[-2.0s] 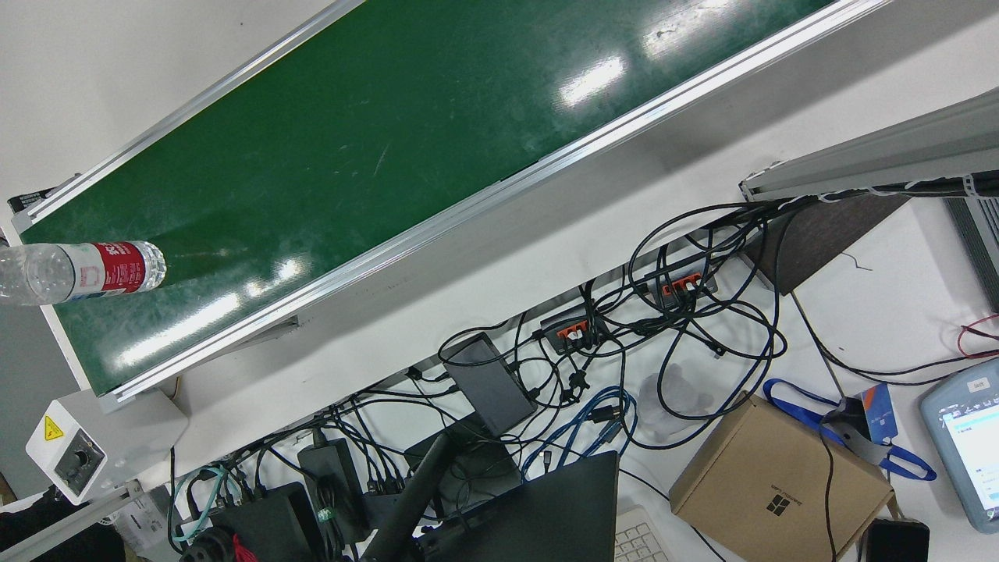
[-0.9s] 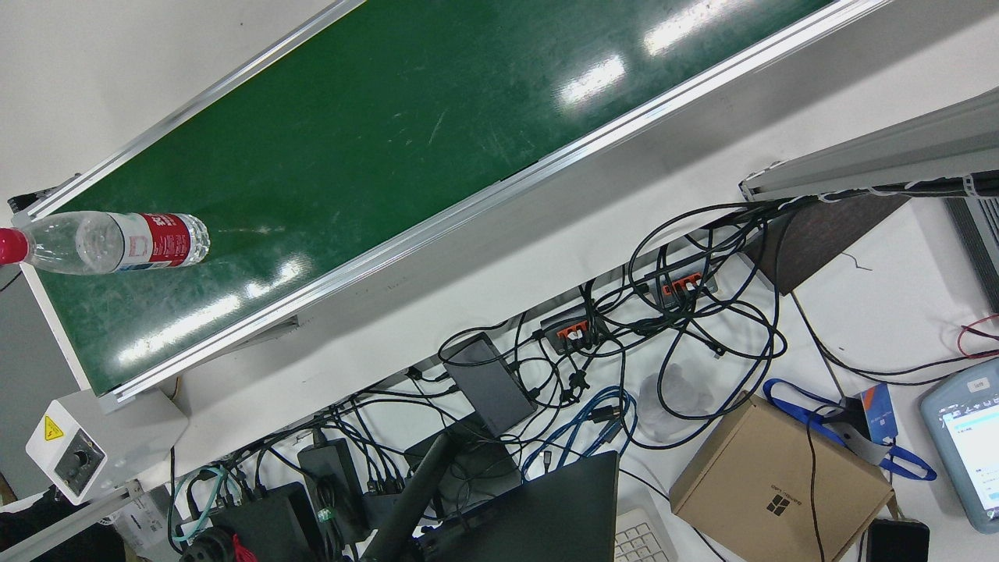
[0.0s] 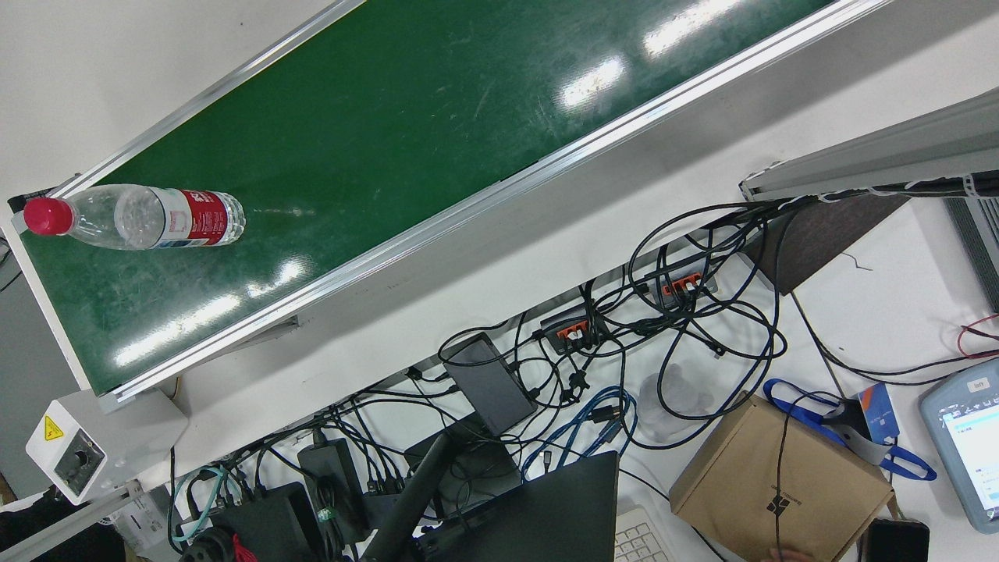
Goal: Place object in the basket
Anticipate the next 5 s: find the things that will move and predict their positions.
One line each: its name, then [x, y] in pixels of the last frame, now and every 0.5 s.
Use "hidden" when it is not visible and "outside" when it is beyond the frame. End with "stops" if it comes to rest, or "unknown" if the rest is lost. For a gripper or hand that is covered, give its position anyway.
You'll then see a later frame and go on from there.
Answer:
clear water bottle with red cap: [142, 217] [165, 202] [187, 188] [211, 173] [237, 157] [263, 140] [290, 123] [317, 106] [346, 89] [375, 71] [405, 55]

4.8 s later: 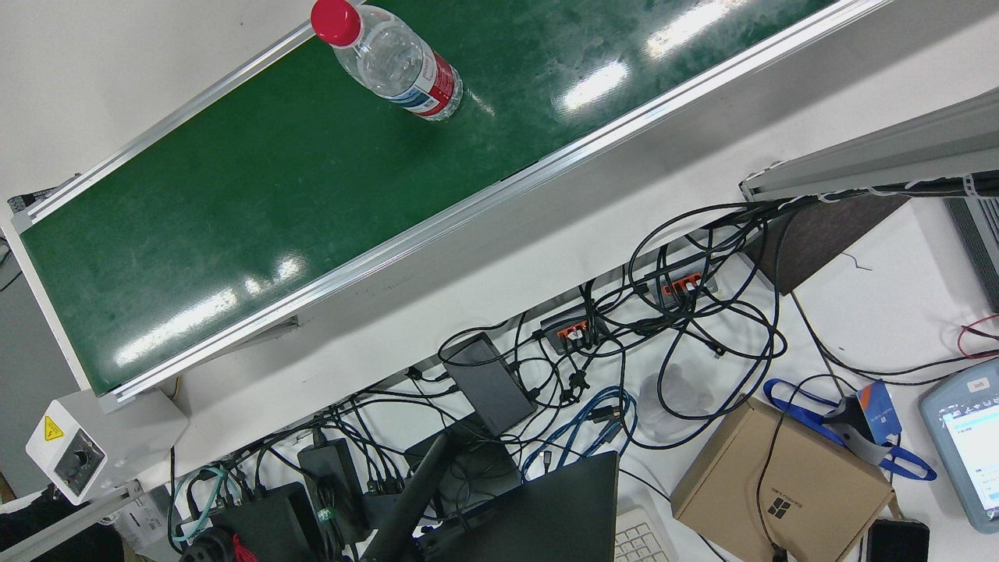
clear water bottle with red cap: [392, 61] [423, 48] [454, 35] [487, 24] [522, 16] [557, 11] [592, 6] hidden hidden hidden hidden

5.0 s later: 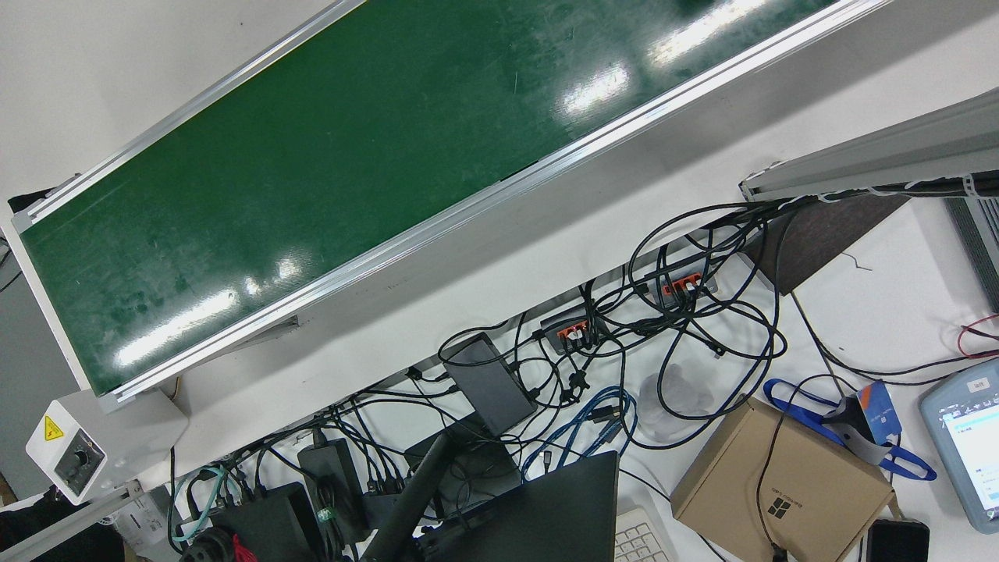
thin black cable: [773, 443] [773, 443] [773, 443] [773, 443] [773, 443] [773, 443] [773, 443] [774, 444] [781, 448] [806, 461] [815, 465]

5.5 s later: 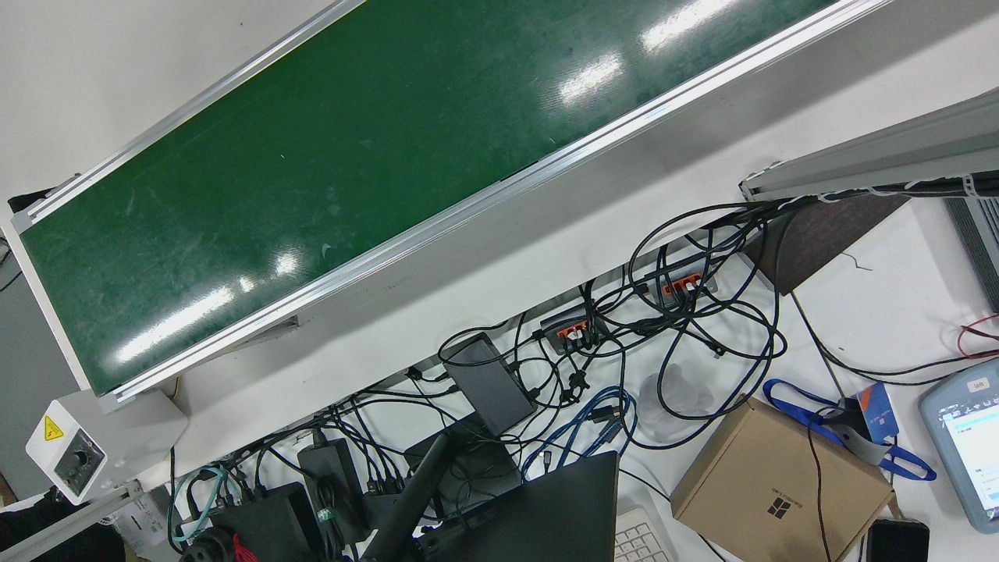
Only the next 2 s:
thin black cable: [818, 464] [803, 450] stops

